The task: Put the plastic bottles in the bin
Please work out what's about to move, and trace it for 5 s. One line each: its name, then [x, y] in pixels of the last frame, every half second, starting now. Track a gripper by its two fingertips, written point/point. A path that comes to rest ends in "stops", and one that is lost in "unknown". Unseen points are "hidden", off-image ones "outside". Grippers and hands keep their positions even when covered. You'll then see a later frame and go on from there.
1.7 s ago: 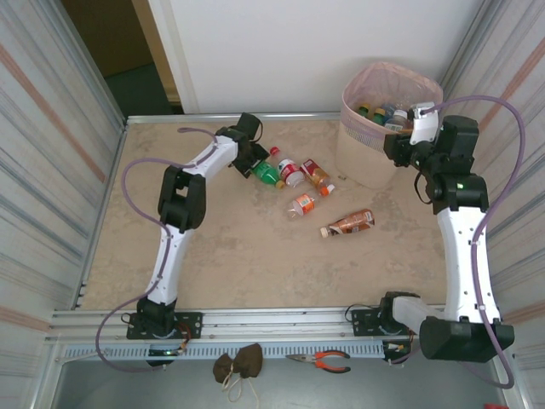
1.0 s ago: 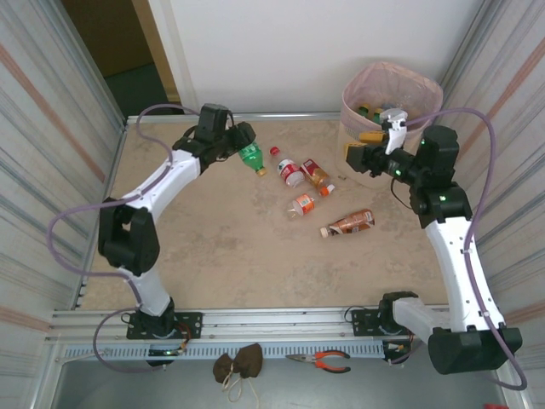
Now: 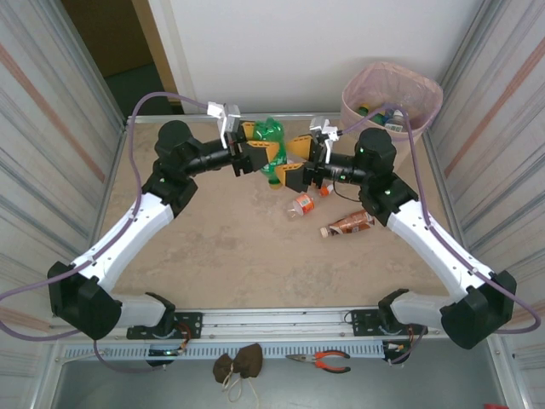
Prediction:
green plastic bottle: [271, 149] [275, 152] [277, 153] [295, 139] [340, 105] [393, 77] [398, 77] [383, 84] [370, 98] stops
robot's left gripper: [272, 132]/[277, 146] [280, 138]/[283, 155] [280, 138]/[284, 155] [277, 134]/[283, 157] [272, 134]/[279, 157] [272, 136]/[279, 159] [273, 136]/[281, 158] [271, 135]/[280, 156] [271, 139]/[279, 159] [271, 138]/[279, 157] [268, 144]/[280, 152]
robot's right gripper: [277, 167]/[286, 147] [270, 170]/[276, 151] [270, 169]/[274, 154] [278, 160]/[284, 146] [329, 117]/[340, 108] [387, 79]/[402, 79] [391, 75]/[402, 83] [378, 77]/[383, 89] [371, 86]/[378, 101] [379, 76]/[388, 89] [384, 79]/[395, 91]

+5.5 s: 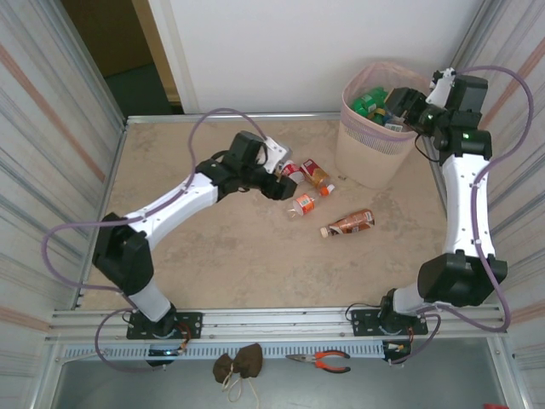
clear bottle with orange cap: [307, 202] [307, 202] [308, 203] [308, 205] [310, 188] [311, 168] [312, 150] [313, 142] [313, 143] [325, 137] [386, 108]
robot's left gripper: [281, 177]/[295, 188] [291, 198]/[305, 214] [294, 204]/[307, 220] [294, 208]/[304, 220] [294, 200]/[305, 211] [300, 175]/[310, 185] [310, 158]/[313, 173] [314, 158]/[312, 175] [314, 160]/[311, 177] [293, 151]/[295, 173] [287, 157]/[292, 176]
robot's right gripper: [390, 98]/[403, 108] [400, 113]/[414, 123] [398, 118]/[412, 127] [398, 118]/[412, 127] [384, 130]/[397, 137] [341, 151]/[356, 148] [316, 156]/[328, 141] [308, 152]/[315, 135] [303, 147]/[309, 131] [309, 136]/[319, 123] [378, 93]/[394, 95]

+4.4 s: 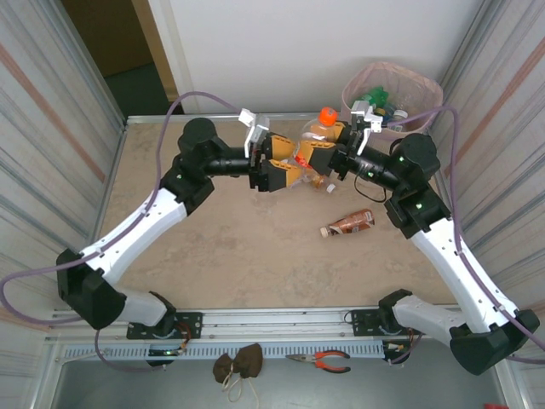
clear bottle with orange cap: [313, 143] [374, 114] [414, 95] [420, 95] [415, 100] [411, 104] stops
robot's left gripper: [299, 152]/[300, 173] [287, 155]/[292, 175] [284, 157]/[290, 176] [280, 161]/[287, 181] [273, 159]/[280, 179] [269, 161]/[276, 180] [268, 162]/[276, 180] [267, 162]/[276, 180] [267, 162]/[275, 179] [270, 167]/[281, 179] [271, 165]/[286, 170]
robot's right gripper: [304, 142]/[313, 128] [359, 100]/[374, 99] [420, 74]/[435, 83] [411, 86]/[426, 96] [401, 102]/[417, 110] [400, 98]/[422, 108] [405, 86]/[431, 97] [394, 75]/[418, 83] [388, 81]/[407, 89] [391, 102]/[409, 110] [396, 92]/[416, 101]

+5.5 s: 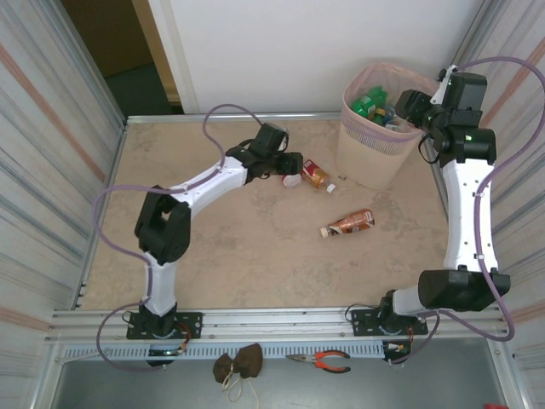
clear bottle with red cap: [287, 169] [284, 170] [280, 171] [275, 167] [271, 147] [284, 140] [297, 143] [300, 143] [327, 125] [360, 104] [386, 90]
robot's left gripper: [278, 163]/[298, 164] [275, 168]/[298, 165] [272, 178]/[292, 175] [269, 183]/[285, 181] [265, 163]/[281, 163] [282, 155]/[294, 161] [298, 160]/[304, 172] [301, 160]/[307, 175] [291, 152]/[301, 172] [286, 155]/[296, 176] [286, 157]/[296, 177]
robot's right gripper: [406, 101]/[427, 110] [408, 109]/[429, 118] [406, 110]/[427, 119] [406, 110]/[425, 118] [383, 113]/[401, 119] [330, 130]/[343, 128] [293, 146]/[302, 138] [292, 146]/[299, 139] [317, 114]/[326, 110] [382, 71]/[392, 75] [384, 79]/[393, 86]

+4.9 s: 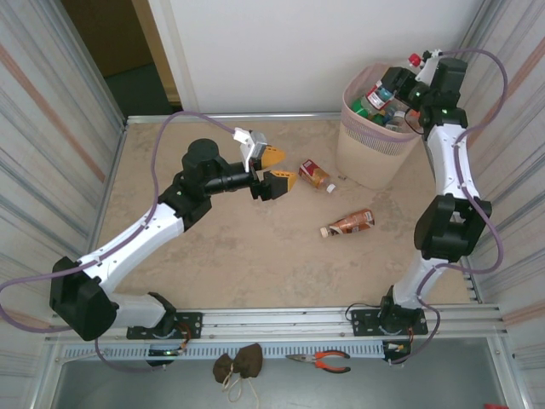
clear bottle with orange cap: [408, 107] [409, 111] [412, 117] stops
clear bottle with red cap: [387, 87] [382, 102] [378, 108] [376, 113] stops
brown coffee bottle: [349, 223] [349, 223] [349, 223] [349, 223] [349, 223] [349, 223] [349, 223] [350, 224] [352, 226] [351, 212] [341, 180]
robot's left gripper: [286, 157]/[296, 177] [286, 158]/[296, 178] [286, 159]/[297, 178] [295, 171]/[305, 188] [322, 200]/[329, 220] [328, 219]/[333, 239] [327, 226]/[331, 244] [327, 230]/[330, 240] [328, 231]/[330, 239] [324, 226]/[327, 234] [317, 195]/[321, 203]
robot's right gripper: [386, 74]/[396, 81] [376, 91]/[387, 100] [376, 93]/[393, 105] [394, 83]/[415, 94] [398, 108]/[420, 118] [400, 127]/[422, 136] [399, 130]/[422, 139] [397, 133]/[418, 142] [397, 133]/[417, 141] [395, 132]/[415, 140] [383, 131]/[402, 135]

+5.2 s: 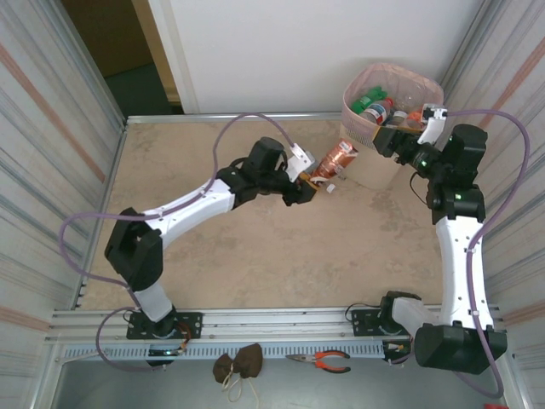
brown coffee bottle: [334, 163] [316, 130] [312, 126] [312, 127] [318, 122] [355, 97] [395, 75] [393, 81] [391, 86] [388, 91] [387, 93]
robot's left gripper: [313, 184]/[317, 191] [303, 161]/[306, 169] [304, 160]/[305, 169] [305, 163]/[306, 173] [305, 162]/[306, 174] [297, 163]/[302, 183] stops
robot's right gripper: [377, 128]/[396, 129] [347, 132]/[361, 121] [319, 140]/[327, 118] [311, 130]/[317, 113] [311, 128]/[317, 113] [353, 90]/[364, 79] [405, 66]/[419, 65] [397, 71]/[413, 63] [385, 84]/[399, 72] [381, 84]/[402, 70] [385, 69]/[407, 58]

